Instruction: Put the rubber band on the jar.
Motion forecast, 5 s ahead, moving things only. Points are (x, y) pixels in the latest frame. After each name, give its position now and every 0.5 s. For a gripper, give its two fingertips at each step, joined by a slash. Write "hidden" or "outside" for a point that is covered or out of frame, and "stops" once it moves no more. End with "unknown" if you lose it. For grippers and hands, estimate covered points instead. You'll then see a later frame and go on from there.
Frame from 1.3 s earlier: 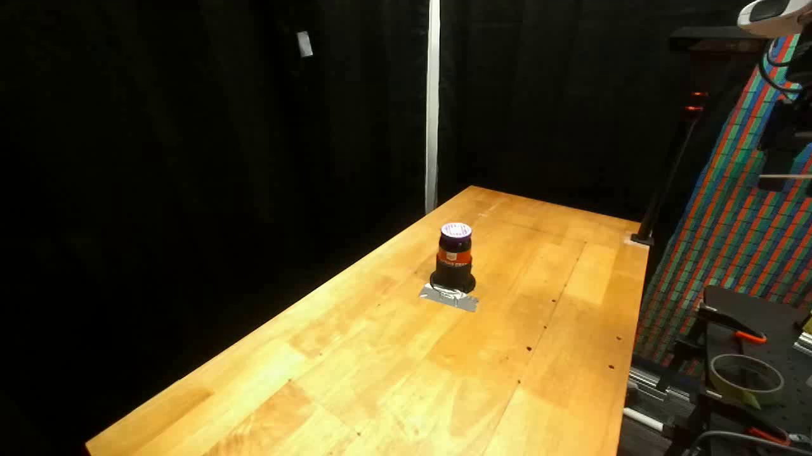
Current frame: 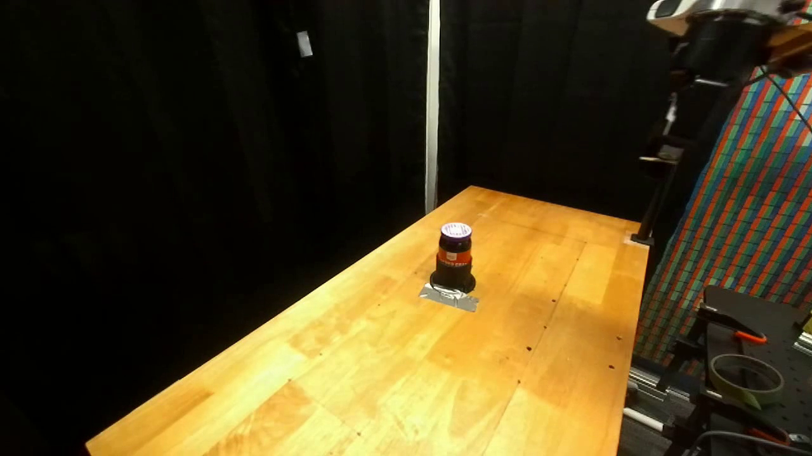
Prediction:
thin rubber band: (657, 160) (536, 174) (472, 200) (448, 218) (449, 223) (451, 228) (450, 231) (448, 234) (459, 236) (467, 240) (464, 243)
gripper: (645, 171)/(654, 178) (542, 169)/(529, 188) (478, 194)/(462, 215) (455, 215)/(437, 232) (451, 217)/(433, 234) (460, 228)/(442, 244) (457, 230)/(439, 242) (454, 235)/(436, 248) (469, 237)/(453, 250) (484, 242)/(469, 256) (483, 249)/(473, 259)

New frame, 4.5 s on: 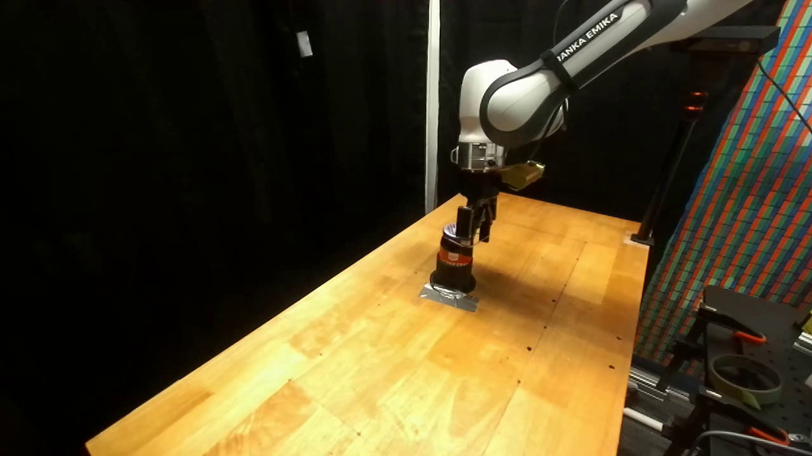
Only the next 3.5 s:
gripper: (483, 241)/(468, 255) (484, 249)/(472, 260) (479, 248)/(477, 251) (475, 240)/(474, 241) (480, 242)/(479, 243) (482, 243)/(482, 244) (486, 231)/(485, 232) (493, 240)/(492, 242)

